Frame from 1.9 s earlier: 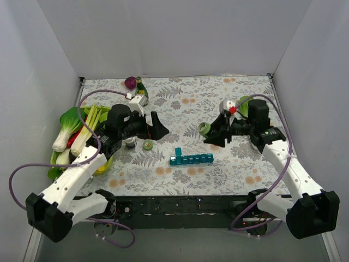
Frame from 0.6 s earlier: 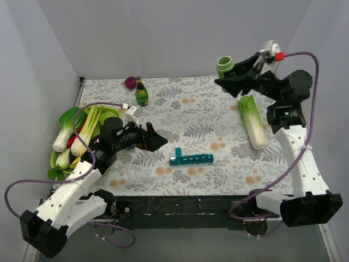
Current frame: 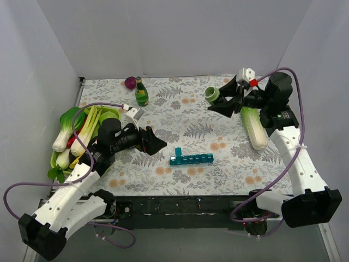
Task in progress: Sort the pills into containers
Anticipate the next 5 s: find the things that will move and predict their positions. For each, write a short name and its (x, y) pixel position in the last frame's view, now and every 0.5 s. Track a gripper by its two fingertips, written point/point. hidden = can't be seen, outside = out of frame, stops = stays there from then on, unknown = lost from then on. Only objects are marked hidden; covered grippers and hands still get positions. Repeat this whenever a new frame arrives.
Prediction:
green pill bottle: (217, 98) (205, 144) (195, 154) stops
robot's left gripper: (154, 135)/(167, 143) (149, 136)/(163, 146) (139, 134)/(156, 141) (128, 133)/(147, 138) (126, 133)/(145, 137) stops
robot's right gripper: (208, 106)/(209, 93) (200, 160)/(198, 148) (197, 163)/(195, 152) (194, 162)/(192, 152) stops

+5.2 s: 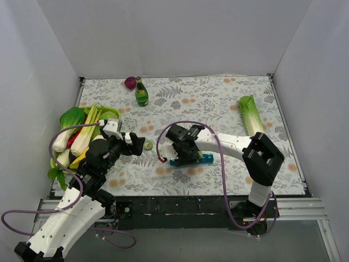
green pill bottle: (194, 154) (194, 154) (195, 153) (191, 146) (192, 131) (201, 104) (222, 102) (219, 117) (213, 131) (212, 138) (211, 144)
robot's left gripper: (125, 133)/(144, 137) (125, 133)/(144, 137) (125, 133)/(144, 137) (125, 133)/(144, 137) (127, 132)/(146, 134) (129, 128)/(148, 129) (139, 134)/(156, 137) (145, 142)/(161, 144) (143, 141)/(159, 143) (143, 142)/(158, 145) (147, 143)/(156, 144)
robot's right gripper: (192, 163)/(190, 152) (192, 162)/(190, 152) (192, 162)/(190, 151) (192, 157)/(191, 147) (190, 143)/(190, 131) (192, 108)/(196, 94) (217, 99)/(226, 86) (207, 126)/(215, 115) (203, 135)/(209, 124) (203, 142)/(209, 132) (203, 148)/(208, 137)

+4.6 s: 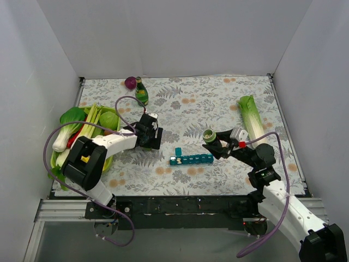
green pill bottle: (212, 140) (211, 146) (210, 150) (207, 151) (207, 151) (207, 151) (206, 155) (204, 162) (204, 161) (205, 154) (206, 151)
green bottle cap: (148, 145) hidden (185, 140) (192, 141) (199, 145) (202, 147) (202, 150) (200, 154) (199, 153) (200, 148) (201, 146)
robot's left gripper: (143, 143)/(157, 146) (151, 142)/(160, 144) (180, 137)/(185, 139) (191, 140)/(197, 140) (195, 143)/(201, 143) (197, 144)/(205, 144) (199, 146)/(207, 148) (198, 152)/(202, 158) (186, 146)/(195, 156) (184, 136)/(194, 139) (194, 142)/(209, 141)
robot's right gripper: (203, 143)/(209, 133) (202, 150)/(207, 139) (201, 155)/(205, 143) (200, 157)/(203, 146) (199, 156)/(203, 145) (199, 156)/(203, 145) (200, 158)/(203, 148) (196, 168)/(197, 159) (195, 164)/(196, 155) (197, 158)/(199, 147) (199, 156)/(202, 144)

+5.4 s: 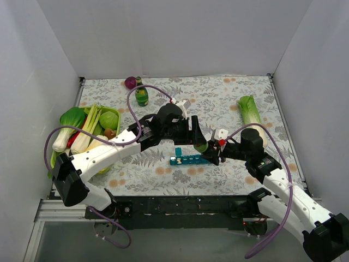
green pill bottle: (206, 151) (206, 156) (204, 156) (205, 152) (206, 152) (207, 153) (204, 162) (204, 159) (206, 154) (207, 154) (205, 158)
green bottle cap: (201, 146) (201, 151) (200, 151) (200, 149) (201, 148) (201, 149) (200, 156) (199, 154) (201, 150) (202, 150) (200, 154)
robot's left gripper: (194, 142)/(206, 141) (198, 145)/(205, 149) (189, 142)/(197, 156) (180, 137)/(192, 139) (192, 147)/(206, 143) (197, 147)/(204, 146) (196, 155)/(200, 161) (184, 146)/(193, 162) (192, 147)/(207, 145) (195, 150)/(205, 149) (196, 154)/(200, 162)
robot's right gripper: (200, 155)/(203, 144) (199, 160)/(201, 149) (197, 165)/(198, 154) (199, 160)/(201, 149) (201, 158)/(204, 147) (201, 158)/(204, 147) (198, 170)/(199, 160) (198, 168)/(199, 158) (200, 161)/(203, 150) (201, 161)/(203, 150) (198, 169)/(199, 158)

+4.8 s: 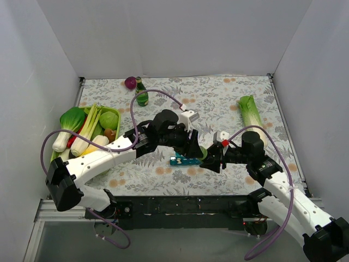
robot's left gripper: (196, 151)/(203, 156) (183, 151)/(190, 168) (185, 146)/(200, 146) (193, 151)/(207, 150) (198, 154)/(204, 159) (193, 153)/(198, 172) (181, 145)/(195, 143) (190, 145)/(203, 138) (195, 151)/(205, 146) (196, 155)/(203, 157) (195, 152)/(198, 170)
robot's right gripper: (199, 164)/(201, 153) (198, 169)/(198, 159) (199, 166)/(201, 155) (200, 164)/(201, 153) (199, 168)/(200, 157) (197, 170)/(197, 161) (199, 161)/(200, 149) (201, 158)/(203, 146) (201, 158)/(203, 146) (199, 166)/(201, 155) (197, 174)/(197, 165)

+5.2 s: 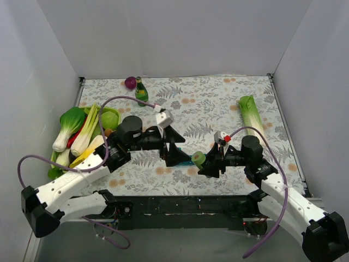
green pill bottle: (203, 163) (204, 154) (205, 155) (204, 160) (204, 164) (205, 162) (205, 162) (205, 162) (198, 158) (174, 145) (144, 130)
green bottle cap: (198, 158) (199, 150) (199, 151) (200, 155) (200, 157) (201, 155) (201, 156) (201, 156) (194, 153) (178, 144) hidden
robot's left gripper: (186, 141)/(192, 158) (185, 146)/(198, 141) (193, 151)/(204, 148) (197, 151)/(204, 153) (196, 149)/(198, 168) (190, 135)/(200, 144) (196, 152)/(209, 155) (199, 155)/(207, 157) (194, 156)/(202, 158) (156, 131)/(166, 131) (128, 123)/(138, 121)
robot's right gripper: (197, 171)/(198, 162) (198, 161)/(200, 150) (199, 162)/(201, 151) (198, 163)/(200, 152) (198, 169)/(198, 161) (198, 168)/(199, 159) (198, 168)/(200, 158) (198, 167)/(200, 158) (198, 169)/(201, 155) (201, 170)/(204, 153) (206, 170)/(208, 150)

